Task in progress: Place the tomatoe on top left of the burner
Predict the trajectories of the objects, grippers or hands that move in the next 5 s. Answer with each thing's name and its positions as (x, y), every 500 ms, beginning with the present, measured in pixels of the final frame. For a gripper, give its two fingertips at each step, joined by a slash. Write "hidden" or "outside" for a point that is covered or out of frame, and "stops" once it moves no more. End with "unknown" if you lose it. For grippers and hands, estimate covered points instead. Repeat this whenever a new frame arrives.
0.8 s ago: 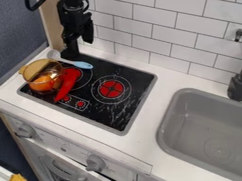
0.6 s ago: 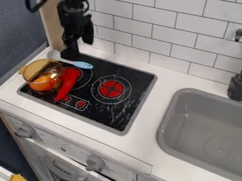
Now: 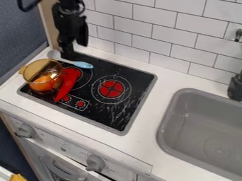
orange toy carrot: (42, 83) (42, 83) (42, 83) (42, 83) (42, 83) (44, 81) (46, 80) (41, 65) (75, 51) (114, 59) (136, 74)
black robot gripper: (68, 58)/(84, 45) (44, 55)/(57, 41) (38, 66)/(51, 52) (31, 77)/(46, 63) (33, 82)/(47, 68) (36, 85)/(49, 72) (38, 85)/(48, 75) (33, 70)/(43, 60) (68, 57)/(77, 47) (107, 65)/(116, 54) (129, 80)/(139, 69)

